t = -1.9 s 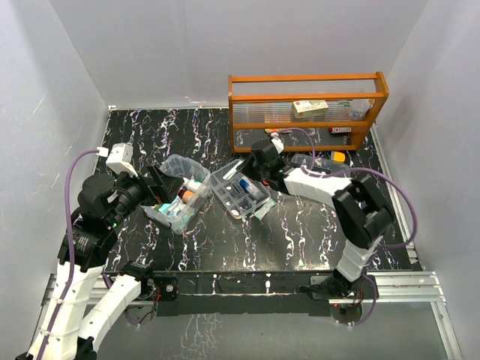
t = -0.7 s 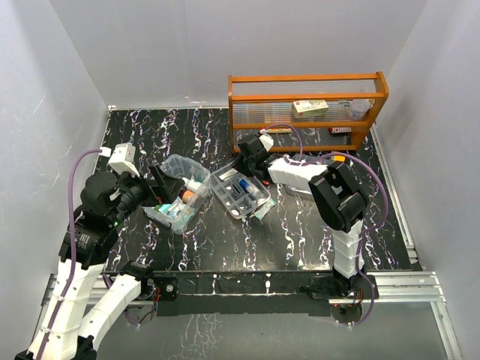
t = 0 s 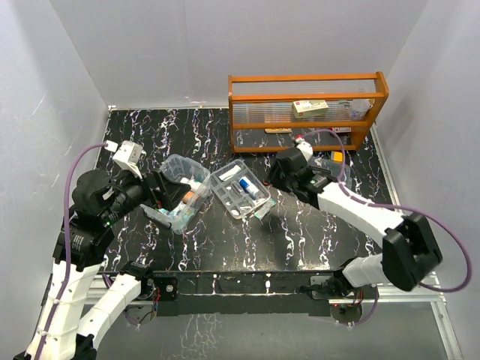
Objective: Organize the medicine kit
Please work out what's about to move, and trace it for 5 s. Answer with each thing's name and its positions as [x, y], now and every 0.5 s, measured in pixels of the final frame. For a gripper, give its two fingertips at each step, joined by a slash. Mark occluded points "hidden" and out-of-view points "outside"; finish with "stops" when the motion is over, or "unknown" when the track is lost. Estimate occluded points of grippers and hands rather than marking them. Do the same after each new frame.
teal and white packet: [264, 209] [264, 209] [264, 209] [264, 209] [264, 209] [260, 202] [251, 191] [241, 180] [229, 177] stops
robot's left gripper: [167, 177]/[190, 184] [168, 168]/[191, 174] [167, 170]/[190, 174] [165, 168]/[189, 176] [165, 169]/[189, 177] [167, 170]/[191, 179] [168, 171]/[191, 179] [166, 171]/[189, 180] stops
robot's right gripper: [265, 176]/[275, 181] [277, 207]/[286, 211] [273, 206]/[281, 210] [268, 205]/[273, 208] [270, 206]/[272, 207] [274, 203]/[275, 204] [273, 199]/[275, 200] [253, 178]/[254, 179] [235, 167]/[236, 168] [228, 169]/[233, 172] [229, 180]/[236, 184]

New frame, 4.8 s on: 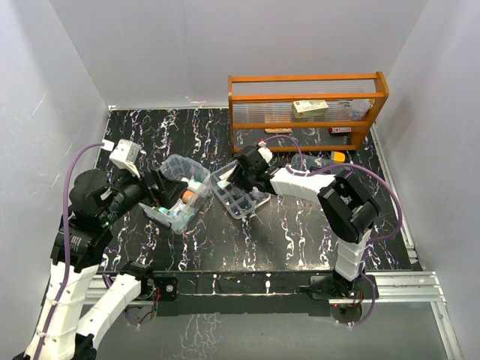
robot's left gripper: [163, 174]/[187, 181] [163, 174]/[187, 181] [163, 175]/[187, 182] [162, 175]/[187, 182] [162, 175]/[187, 182] [163, 175]/[187, 182] [163, 175]/[187, 182] [163, 175]/[188, 183] [157, 173]/[183, 179] [153, 172]/[180, 178] [153, 172]/[180, 178]
robot's right gripper: [229, 179]/[236, 184] [228, 182]/[235, 187] [230, 182]/[232, 185] [230, 178]/[231, 179] [228, 169]/[229, 170] [229, 170]/[233, 174] [233, 163]/[241, 169] [269, 167]/[278, 171] [268, 179]/[279, 181] [262, 179]/[274, 182] [266, 180]/[273, 181]

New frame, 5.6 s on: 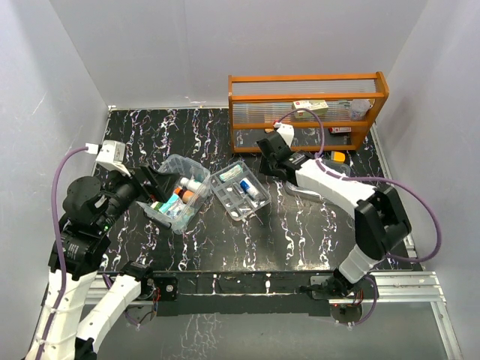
robot's left gripper: [153, 168]/[179, 172] [140, 177]/[167, 178] [132, 178]/[160, 177] [133, 177]/[161, 176] [134, 173]/[163, 174] [137, 172]/[165, 174] [154, 170]/[181, 175] stops
robot's right gripper: [264, 168]/[271, 169] [225, 189]/[232, 188] [220, 192]/[227, 191] [217, 188]/[224, 187] [216, 188]/[225, 187] [216, 186]/[229, 184] [235, 187]/[242, 187] [220, 188]/[222, 188] [218, 187]/[220, 187] [219, 183]/[222, 183] [221, 184]/[224, 183]

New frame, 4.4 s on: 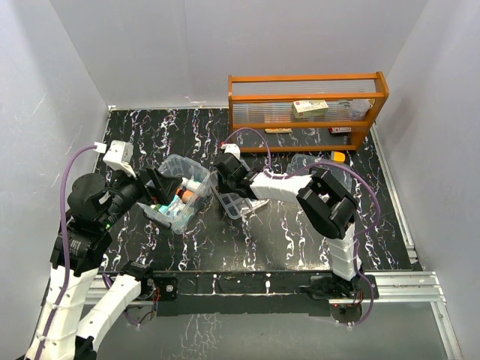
clear divided tray: [239, 190] [240, 189] [240, 188] [241, 187] [250, 199] [260, 211] [261, 211] [261, 211] [260, 212] [256, 217] [253, 221]
teal and white packet: hidden hidden [235, 169] hidden hidden [244, 195] [244, 195] [245, 195] [245, 195] hidden hidden
small round red tin: hidden hidden hidden hidden hidden [242, 215] [243, 216] [244, 218] [243, 219] [238, 220] [233, 220]
robot's left gripper: [155, 171]/[182, 176] [156, 172]/[182, 177] [156, 173]/[182, 178] [156, 174]/[182, 179] [156, 174]/[182, 179] [159, 176]/[184, 180] [161, 176]/[186, 180] [179, 178]/[198, 183] [207, 188]/[225, 190] [241, 208]/[261, 209] [247, 213]/[256, 212]
robot's right gripper: [219, 186]/[222, 185] [221, 184]/[224, 183] [220, 186]/[223, 186] [219, 183]/[223, 183] [225, 195]/[228, 194] [247, 218]/[251, 216] [251, 211]/[257, 210] [283, 197]/[292, 197] [295, 200]/[303, 200] [287, 213]/[295, 214] [282, 222]/[289, 223]

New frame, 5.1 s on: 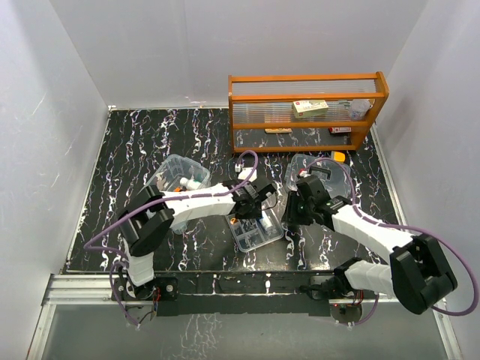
clear divided tray: [253, 221] [251, 222] [249, 222] [247, 221] [253, 214] [255, 204] [220, 187] [190, 178] [180, 181] [176, 185] [172, 188]
white sachet: hidden hidden hidden hidden hidden [278, 186] [241, 167] [211, 158] [200, 161] [196, 166] [191, 171]
teal and white packet: hidden hidden hidden hidden hidden [278, 188] [241, 169] [211, 159] [200, 163] [196, 167] [191, 172]
robot's left gripper: [245, 215]/[254, 214] [243, 217]/[252, 217] [243, 219]/[250, 219] [244, 218]/[249, 219] [254, 212]/[259, 214] [255, 197]/[260, 200] [219, 173]/[224, 175] [187, 171]/[192, 174] [180, 177]/[184, 179] [173, 180]/[177, 183] [171, 183]/[175, 185]
robot's right gripper: [283, 220]/[290, 221] [285, 222]/[292, 223] [286, 221]/[292, 222] [288, 214]/[294, 215] [291, 205]/[297, 207] [296, 174]/[304, 177] [290, 169]/[299, 172] [275, 177]/[282, 180] [271, 178]/[277, 181] stops

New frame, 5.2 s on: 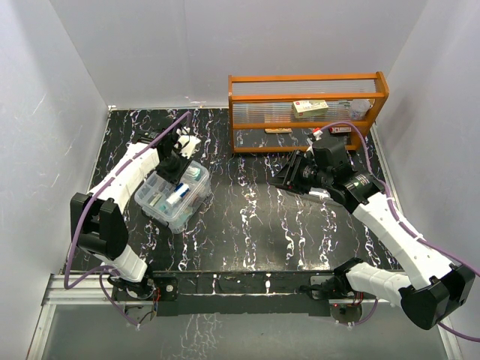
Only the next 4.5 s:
clear divided tray: [172, 189] [171, 189] [171, 188] [171, 188] [171, 187] [171, 187] [171, 187] [172, 188] [175, 189] [187, 191]
clear medicine box: [174, 195] [174, 194] [173, 194] [173, 193] [173, 193] [173, 193] [174, 194] [174, 194] [177, 195] [188, 197]
small round red tin: hidden hidden hidden hidden hidden [161, 174] [161, 174] [161, 175] hidden [173, 182]
robot's left gripper: [171, 182]/[175, 185] [170, 183]/[174, 185] [168, 180]/[179, 186] [162, 174]/[176, 180] [130, 154]/[159, 155] [130, 182]/[151, 168] [142, 183]/[161, 170] [138, 182]/[159, 170] [144, 185]/[163, 173] [159, 195]/[172, 185]
robot's right gripper: [270, 181]/[276, 184] [270, 183]/[276, 186] [269, 182]/[275, 186] [269, 184]/[275, 188] [269, 187]/[276, 191] [269, 188]/[276, 191] [270, 189]/[276, 193] [270, 188]/[276, 192] [270, 189]/[276, 192] [284, 183]/[292, 186]

